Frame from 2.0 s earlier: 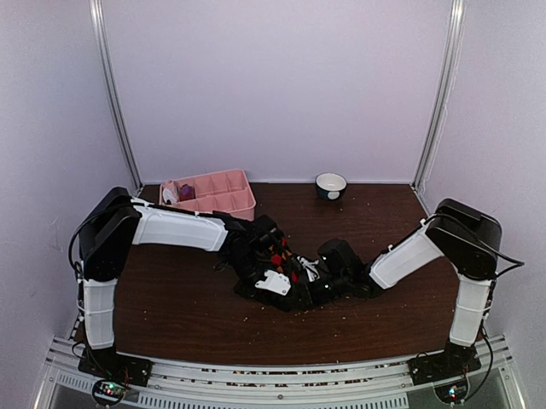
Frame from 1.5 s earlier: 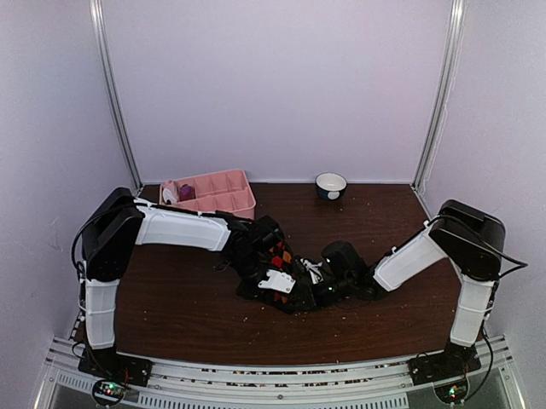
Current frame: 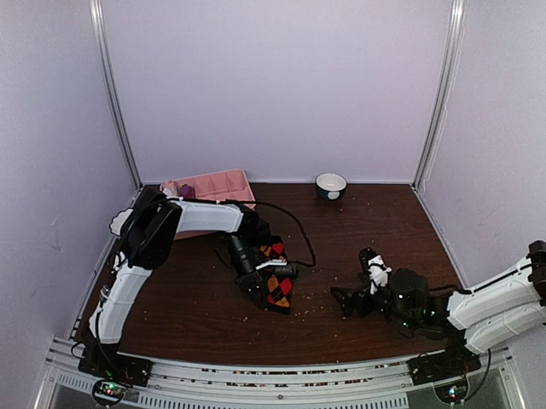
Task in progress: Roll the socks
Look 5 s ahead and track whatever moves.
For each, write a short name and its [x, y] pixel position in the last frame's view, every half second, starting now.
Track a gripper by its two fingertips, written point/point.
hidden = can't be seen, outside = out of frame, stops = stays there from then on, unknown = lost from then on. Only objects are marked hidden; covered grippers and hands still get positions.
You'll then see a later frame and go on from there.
robot's left gripper: [265, 308]/[265, 308] [263, 307]/[263, 308] [262, 307]/[262, 307] [262, 307]/[262, 307] [261, 306]/[261, 307] [253, 288]/[251, 298] [219, 219]/[231, 240] [209, 213]/[221, 235] [263, 289]/[253, 313] [269, 298]/[261, 313] [273, 298]/[264, 316]
robot's right gripper: [331, 290]/[356, 276] [284, 316]/[290, 301] [270, 318]/[273, 308] [273, 315]/[276, 308] [273, 311]/[274, 309] [271, 307]/[271, 306] [272, 307]/[272, 306] [274, 308]/[274, 307] stops

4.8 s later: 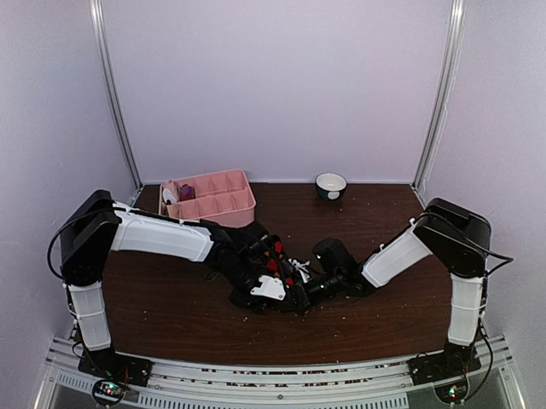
robot's left gripper: [271, 296]/[262, 314] [272, 301]/[265, 315] [269, 298]/[263, 311] [271, 299]/[269, 303] [269, 303]/[269, 304] [266, 306]/[266, 307] [263, 309]/[262, 309] [260, 308]/[260, 309] stops
robot's right gripper: [277, 306]/[277, 306] [277, 306]/[277, 306] [278, 306]/[278, 306] [278, 307]/[278, 307] [284, 306]/[287, 306] [298, 293]/[306, 286] [334, 264]/[357, 256] [313, 297]/[325, 284] [268, 314]/[272, 301] [265, 318]/[267, 307] [268, 310]/[268, 309]

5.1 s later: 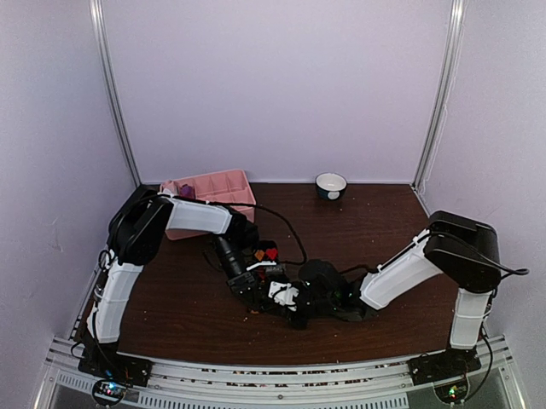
robot's left gripper: [256, 309]/[256, 310] [251, 303]/[251, 308] [247, 289]/[244, 299] [263, 298]/[258, 310] [259, 301]/[255, 311] [261, 299]/[257, 311] [262, 304]/[260, 310] [268, 308]/[268, 309] [264, 312]/[264, 313] [256, 319]/[256, 320] [253, 318]/[253, 318]
robot's right gripper: [268, 311]/[268, 310] [268, 313]/[268, 312] [273, 307]/[273, 306] [273, 306]/[273, 306] [273, 306]/[273, 306] [273, 306]/[273, 306] [273, 307]/[274, 307] [285, 307]/[288, 304] [306, 296]/[326, 276] [311, 302]/[332, 281] [271, 324]/[276, 304]

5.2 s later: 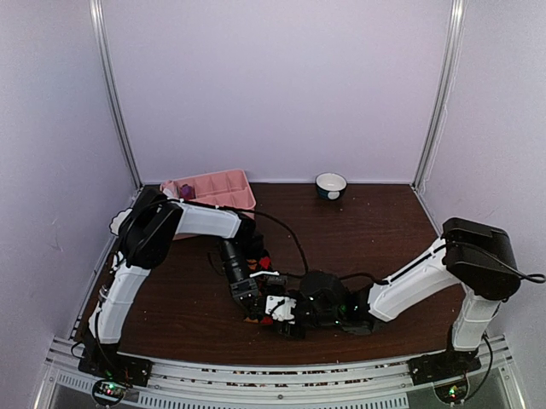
robot's left gripper: [253, 318]/[253, 318] [253, 318]/[253, 318] [251, 318]/[252, 318] [245, 296]/[245, 301] [242, 294]/[239, 301] [256, 312]/[251, 322] [259, 296]/[253, 312] [260, 299]/[255, 313] [261, 304]/[260, 307] [264, 306]/[263, 307] [259, 313]/[258, 314]
robot's right gripper: [261, 327]/[263, 309] [263, 327]/[263, 316] [262, 323]/[262, 316] [262, 319]/[262, 317] [267, 314]/[268, 314] [268, 310]/[269, 309] [268, 306]/[268, 306] [268, 305]/[268, 305] [268, 304]/[269, 304] [284, 304]/[288, 303] [320, 283]/[342, 276]

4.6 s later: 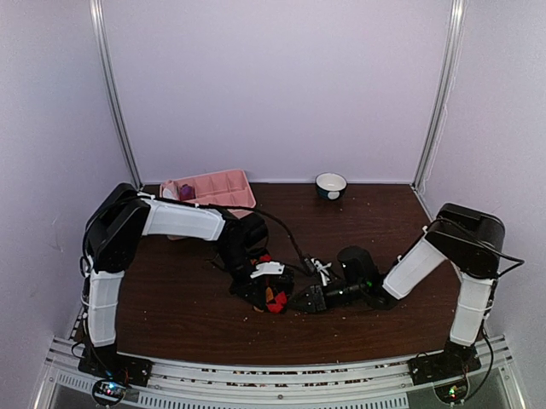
robot's left gripper: [263, 308]/[263, 309] [257, 314]/[256, 315] [257, 314]/[256, 314] [256, 314]/[256, 314] [255, 314]/[256, 315] [251, 307]/[250, 310] [239, 267]/[237, 276] [231, 261]/[231, 286] [258, 293]/[251, 311] [261, 298]/[259, 306] [260, 302]/[260, 306]
robot's right gripper: [289, 303]/[294, 302] [336, 265]/[360, 263] [307, 317]/[320, 296] [260, 322]/[261, 307] [265, 318]/[265, 311] [263, 315]/[263, 314] [265, 315]/[265, 314] [267, 311]/[268, 311] [271, 306]/[272, 306] stops

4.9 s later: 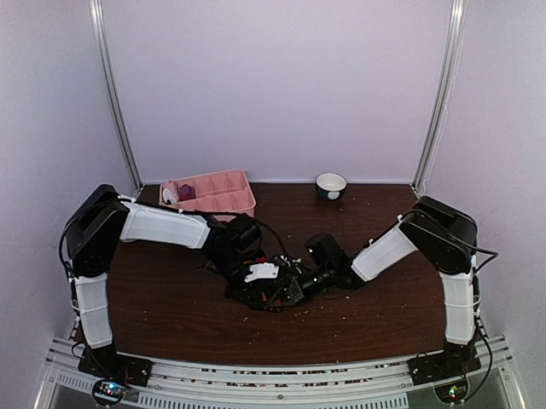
black, red and orange argyle socks: [266, 282] [266, 283] [266, 284] [265, 285] [264, 287] [263, 288] [261, 288] [261, 291] [263, 297] stops
robot's left gripper: [261, 302]/[260, 307] [261, 302]/[260, 304] [260, 302]/[260, 304] [256, 304]/[256, 306] [256, 306]/[256, 308] [256, 307]/[256, 308] [255, 303]/[254, 307] [245, 268]/[247, 285] [253, 255]/[260, 278] [254, 240]/[262, 267] [225, 190]/[240, 213]
robot's right gripper: [269, 305]/[270, 305] [281, 302]/[285, 301] [297, 300]/[317, 275] [305, 307]/[322, 283] [260, 313]/[262, 295] [266, 315]/[266, 304] [265, 311]/[265, 309] [272, 324]/[272, 322] [272, 328]/[272, 327] [267, 328]/[268, 326] [267, 324]/[268, 323]

